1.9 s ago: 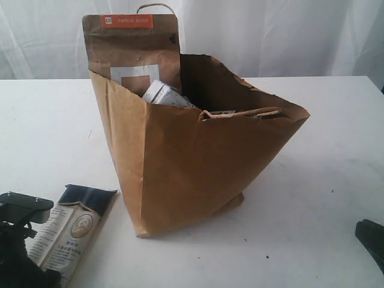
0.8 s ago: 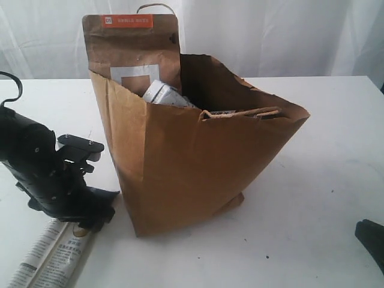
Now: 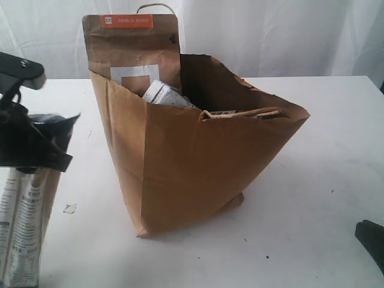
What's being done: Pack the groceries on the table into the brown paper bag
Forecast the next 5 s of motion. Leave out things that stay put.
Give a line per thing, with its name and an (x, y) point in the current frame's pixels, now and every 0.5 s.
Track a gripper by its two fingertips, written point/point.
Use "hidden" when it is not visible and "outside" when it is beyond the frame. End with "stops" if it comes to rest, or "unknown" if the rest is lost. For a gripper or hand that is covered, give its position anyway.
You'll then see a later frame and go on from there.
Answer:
spaghetti packet with dark blue ends: (29, 207) (0, 174) (21, 12) (75, 12) (149, 6) (220, 21) (225, 49) (220, 60) (195, 71) (189, 78) (180, 75)
brown paper bag: (189, 146) (189, 146) (189, 146) (189, 146) (189, 146) (189, 146) (191, 148) (198, 154) stops
brown pouch with orange label: (135, 78) (135, 78) (135, 78) (135, 78) (135, 78) (135, 78) (139, 79) (152, 79) stops
robot's left gripper: (38, 129)/(70, 136) outside outside outside outside outside outside outside outside outside outside

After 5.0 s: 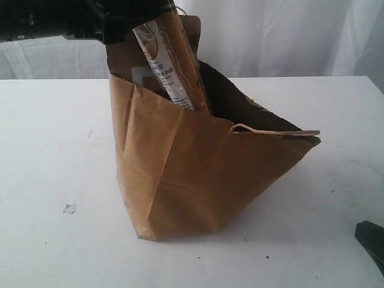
spaghetti packet with dark blue ends: (180, 75) (166, 79) (148, 81) (133, 79) (130, 78) (132, 79) (131, 80) stops
brown paper bag: (198, 154) (198, 154) (197, 153) (192, 151) (190, 151) (192, 153) stops
brown pouch with orange label: (154, 78) (153, 77) (152, 76) (146, 75) (144, 74) (147, 76) stops
robot's left gripper: outside outside/(93, 1) (12, 23)/(58, 22) outside/(29, 29) outside/(22, 28) outside/(34, 27) outside/(32, 20) outside outside stops

